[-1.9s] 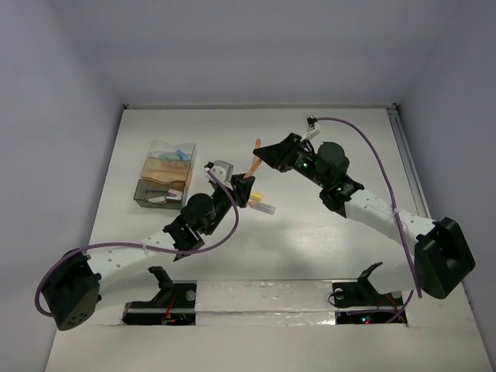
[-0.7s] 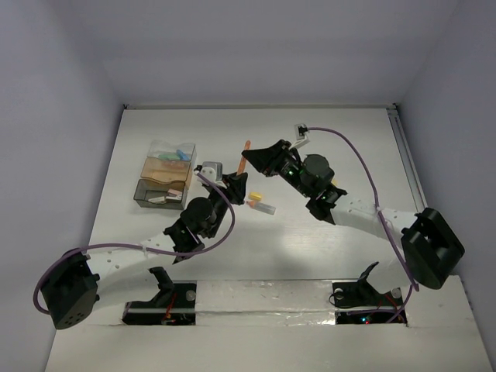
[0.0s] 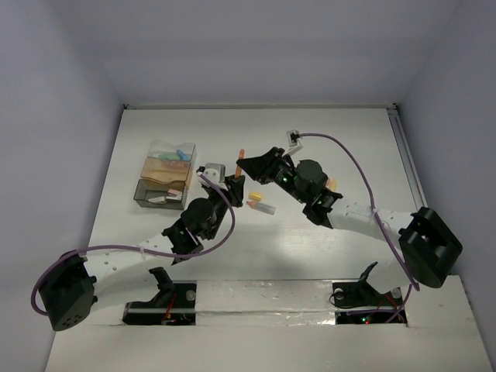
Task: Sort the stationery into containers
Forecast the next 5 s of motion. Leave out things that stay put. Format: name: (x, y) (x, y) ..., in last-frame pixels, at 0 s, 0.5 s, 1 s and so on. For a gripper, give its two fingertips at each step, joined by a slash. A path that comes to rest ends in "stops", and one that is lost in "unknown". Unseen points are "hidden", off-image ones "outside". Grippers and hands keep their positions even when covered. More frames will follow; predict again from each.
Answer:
slim orange pen: (239, 170) (241, 170) (239, 169) (234, 168) (220, 168) (191, 158) (179, 154) (183, 151) stops
slim orange pen cap: (241, 155) (246, 156) (244, 157) (238, 156) (222, 156) (187, 146) (173, 145) (178, 143) (177, 150) stops
robot's left gripper: (238, 173)/(242, 173) (238, 171)/(242, 172) (238, 173)/(242, 174) (233, 172)/(237, 173) (193, 155)/(209, 158) (149, 171)/(173, 174) (136, 190)/(160, 191) (137, 190)/(162, 192) (137, 190)/(162, 192) (145, 188)/(171, 189) (202, 186)/(219, 190)
robot's right gripper: (237, 162)/(240, 162) (240, 164)/(243, 165) (239, 169)/(242, 170) (234, 166)/(237, 167) (222, 176)/(226, 176) (186, 150)/(190, 149) (173, 152)/(176, 149) (178, 147)/(181, 144) (178, 153)/(186, 145) (181, 144)/(193, 131) (260, 161)/(260, 161)

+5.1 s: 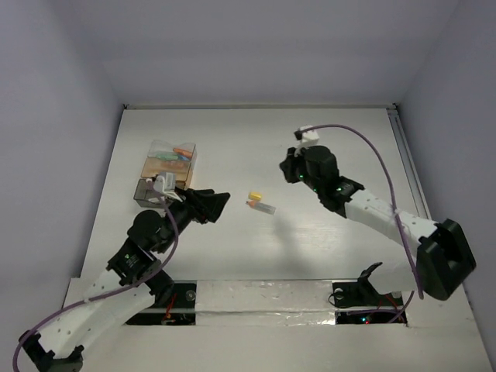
yellow highlighter: hidden hidden (331, 191) (331, 191) (322, 185) (275, 184) (253, 183) (251, 184) (241, 181) (227, 187) (222, 189)
robot's left gripper: (214, 190)/(228, 193) (241, 196)/(245, 198) (245, 201)/(250, 203) (245, 201)/(251, 204) (254, 207)/(263, 212) (250, 196)/(259, 199) (247, 194)/(255, 196) (251, 193)/(256, 194) (247, 192)/(250, 193) (228, 195)/(231, 195) (222, 199)/(225, 199)
robot's right gripper: (282, 162)/(284, 162) (327, 180)/(343, 184) (328, 183)/(340, 186) (332, 189)/(338, 190) (311, 178)/(317, 180) (256, 185)/(261, 185) (250, 179)/(254, 179) (246, 183)/(251, 183) (243, 183)/(251, 183) (257, 192)/(259, 192) (251, 189)/(259, 182)

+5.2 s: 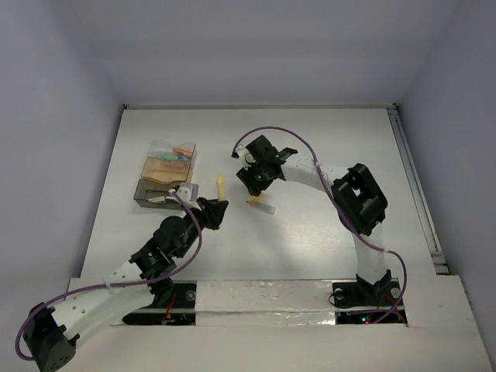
yellow highlighter: (221, 189) (221, 189) (222, 189) (222, 189) (223, 190) (228, 191) (232, 190) stops
yellow highlighter cap: (255, 196) hidden (260, 198) (260, 198) (261, 196) (256, 175) (245, 164) (233, 162) stops
robot's left gripper: (223, 199)/(226, 200) (223, 199)/(226, 200) (223, 200)/(226, 200) (224, 200)/(227, 201) (224, 200)/(227, 201) (229, 202)/(232, 202) (235, 203)/(237, 204) (236, 198)/(239, 198) stops
robot's right gripper: (251, 194)/(259, 186) (254, 200)/(261, 192) (254, 196)/(268, 187) (255, 194)/(266, 189) (257, 194)/(263, 191) (255, 175)/(260, 173) (240, 145)/(245, 145) (230, 153)/(235, 153) (230, 157)/(235, 157) (232, 156)/(237, 156) (232, 152)/(237, 152)

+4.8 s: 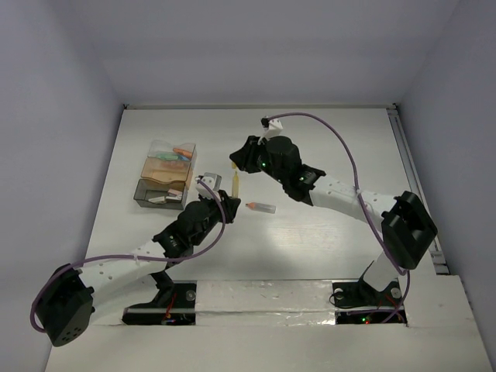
yellow highlighter: (236, 187) (234, 187) (233, 186) (231, 186) (230, 186) (231, 187) (233, 189) (234, 192) (236, 195) (222, 199) (193, 181)
yellow highlighter cap: (234, 163) (233, 164) (232, 167) (231, 170) (230, 170) (231, 171) (234, 174) (236, 178) (237, 181) (221, 184) (187, 168)
robot's left gripper: (236, 197)/(239, 198) (235, 197)/(238, 198) (234, 195)/(237, 196) (232, 194)/(235, 195) (231, 196)/(234, 196) (232, 194)/(234, 194) (231, 193)/(234, 193) (233, 200)/(236, 201) (234, 204)/(237, 204) (182, 171)/(207, 174) (144, 188)/(171, 187)
robot's right gripper: (232, 153)/(237, 153) (230, 154)/(235, 154) (230, 158)/(235, 157) (226, 163)/(231, 162) (227, 165)/(231, 165) (227, 164)/(231, 163) (228, 165)/(232, 164) (233, 175)/(237, 175) (235, 178)/(239, 178) (218, 175)/(223, 174) (176, 159)/(180, 156)

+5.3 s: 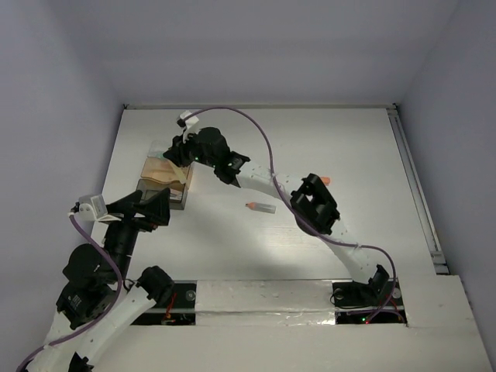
yellow highlighter: (177, 171) (174, 168) (166, 178) stops
yellow highlighter cap: (169, 159) (166, 157) (154, 174) stops
grey highlighter with orange tip: (261, 207) (261, 207) (261, 207) (261, 207) (261, 207) (262, 206) (260, 200) (249, 186) (240, 192) (234, 194) (230, 193)
robot's left gripper: (141, 190)/(168, 188) (139, 190)/(167, 189) (139, 190)/(166, 189) (157, 185)/(184, 188) (202, 185)/(225, 190) (211, 198)/(232, 200) (220, 209)/(232, 210) (229, 210)/(237, 210) (234, 205)/(242, 205) (236, 203)/(241, 203) (236, 203)/(239, 203)
robot's right gripper: (164, 154)/(168, 150) (161, 154)/(165, 150) (164, 165)/(173, 155) (233, 168)/(234, 167) (261, 214)/(273, 200) (256, 211)/(265, 199) (255, 201)/(259, 197) (244, 182)/(249, 181) (236, 189)/(240, 189) (230, 192)/(233, 191) (229, 191)/(233, 191)

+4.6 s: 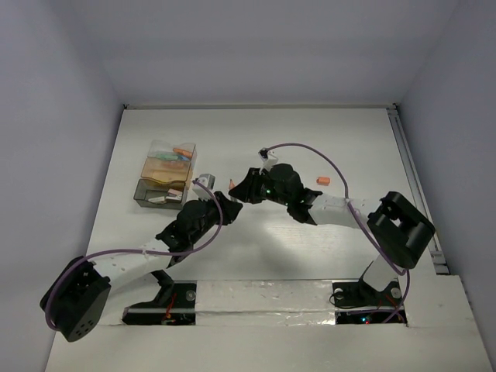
grey highlighter with orange tip: (233, 194) (229, 192) (224, 193) (221, 193) (221, 194) (222, 195) (222, 195) (222, 195) (224, 196) (226, 197) (228, 198)
wide orange highlighter cap: (323, 181) (323, 181) (323, 181) hidden hidden (324, 181) (325, 181) (323, 180) (287, 174) (250, 169) (233, 164)
robot's left gripper: (237, 203)/(240, 203) (234, 203)/(237, 203) (226, 199)/(229, 199) (225, 202)/(227, 203) (226, 203)/(228, 204) (226, 204)/(229, 204) (226, 204)/(229, 204) (226, 204)/(229, 204) (227, 204)/(230, 205) (231, 207)/(233, 207) (231, 207)/(234, 207)
robot's right gripper: (229, 192)/(232, 191) (229, 190)/(238, 190) (299, 174)/(301, 174) (318, 183)/(329, 191) (318, 174)/(330, 182) (319, 174)/(331, 179) (321, 174)/(334, 177) (322, 177)/(331, 178) (318, 177)/(324, 178) (247, 162)/(253, 162) (228, 156)/(233, 155)

